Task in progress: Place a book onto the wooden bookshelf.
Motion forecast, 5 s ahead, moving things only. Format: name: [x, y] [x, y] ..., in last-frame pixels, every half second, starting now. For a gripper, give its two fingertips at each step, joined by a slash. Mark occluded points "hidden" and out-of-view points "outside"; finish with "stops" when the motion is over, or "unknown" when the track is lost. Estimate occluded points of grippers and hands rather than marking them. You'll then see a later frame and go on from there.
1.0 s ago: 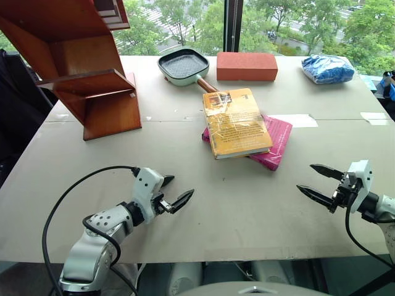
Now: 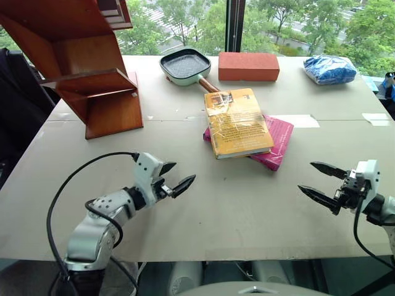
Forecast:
yellow book: [237, 123] [237, 123] [237, 123] [236, 122] [235, 37] [165, 22] [120, 39] [95, 49] [76, 61] stops
left gripper: [177, 163]/[196, 175] [217, 147]/[223, 142] [224, 150]/[227, 135] [221, 147]/[223, 141] [204, 73]/[209, 75] [146, 12]/[150, 23] [115, 33]/[118, 43] [91, 44]/[94, 53] [73, 55]/[76, 64] outside [25, 0]/[70, 51]
right gripper: [310, 163]/[297, 185] [312, 155]/[299, 181] [315, 154]/[300, 180] [312, 149]/[297, 176] [313, 101]/[302, 126] [281, 66]/[276, 85] [277, 67]/[268, 86] [277, 69]/[268, 89] [278, 72]/[268, 92] [278, 75]/[268, 96] [279, 78]/[268, 99]

